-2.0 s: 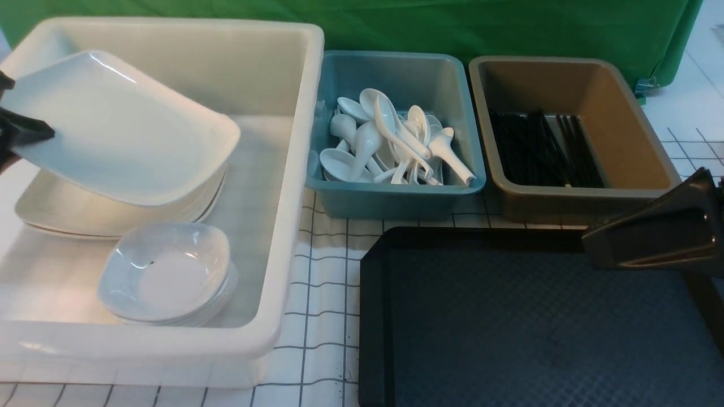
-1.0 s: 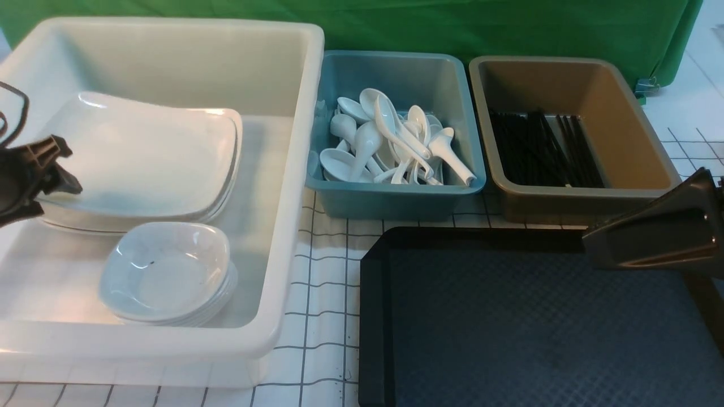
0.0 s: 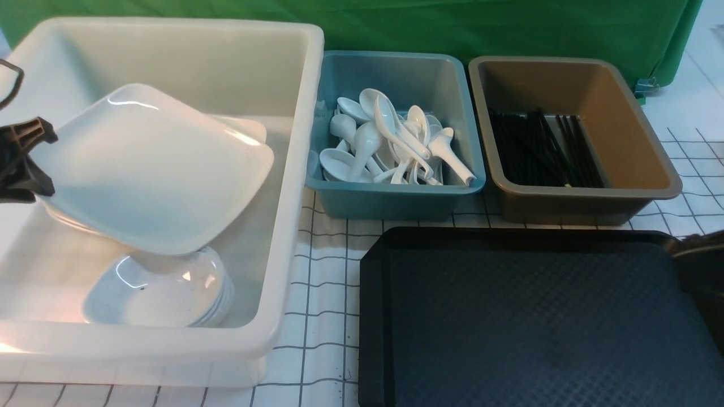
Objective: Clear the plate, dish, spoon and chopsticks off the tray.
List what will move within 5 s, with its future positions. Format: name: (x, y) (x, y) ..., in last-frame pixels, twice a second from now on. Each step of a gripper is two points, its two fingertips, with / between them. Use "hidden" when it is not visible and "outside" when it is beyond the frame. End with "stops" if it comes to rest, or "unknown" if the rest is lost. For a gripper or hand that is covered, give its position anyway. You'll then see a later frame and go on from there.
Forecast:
robot's left gripper: (34, 191)/(44, 186) (30, 184)/(38, 177) (45, 209)/(64, 195) (101, 206)/(102, 206) (197, 202)/(197, 202) (220, 194)/(221, 194) (193, 106)/(194, 105) (131, 188)/(132, 188) (168, 224)/(169, 223) (173, 154)/(174, 154) (128, 90)/(129, 89)
robot's right gripper: (685, 267)/(687, 263) outside outside outside outside outside outside outside outside outside outside

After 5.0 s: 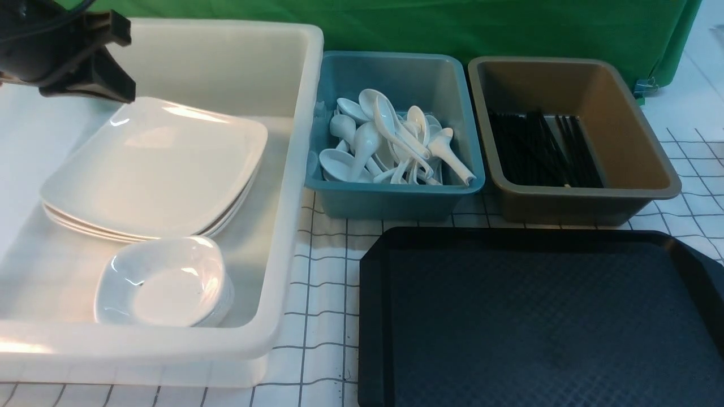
robot's left gripper: (128, 90)/(129, 89) (129, 92)/(130, 92) (129, 93)/(130, 93) (128, 94)/(129, 93) (127, 91)/(129, 91) (139, 101)/(140, 100) (140, 102)/(141, 102) (139, 97)/(140, 97) (161, 104)/(162, 104) (106, 69)/(107, 69) (52, 215)/(53, 215)

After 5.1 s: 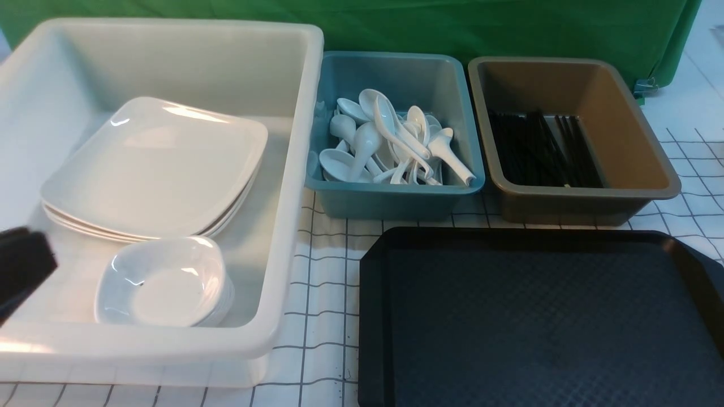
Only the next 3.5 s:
robot's left gripper: (33, 248)/(35, 248) outside outside outside (20, 360)/(22, 360) (7, 360)/(9, 360) stops

